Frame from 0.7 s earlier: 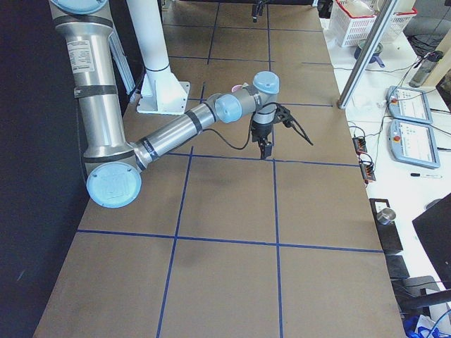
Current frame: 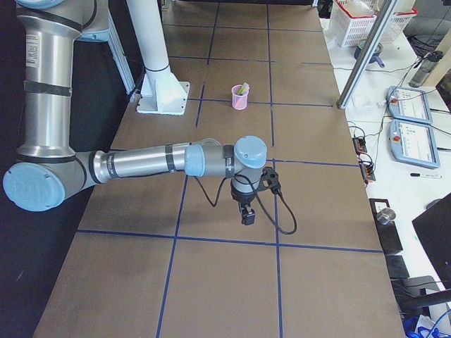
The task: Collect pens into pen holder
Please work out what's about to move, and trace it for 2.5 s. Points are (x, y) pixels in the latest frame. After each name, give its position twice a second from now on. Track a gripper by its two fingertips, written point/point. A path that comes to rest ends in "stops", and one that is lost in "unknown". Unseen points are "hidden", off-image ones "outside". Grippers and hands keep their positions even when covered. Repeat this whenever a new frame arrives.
robot's left gripper: outside/(254, 3) outside outside outside stops
robot's right gripper: (235, 200)/(243, 223) (218, 219)/(219, 245) stops

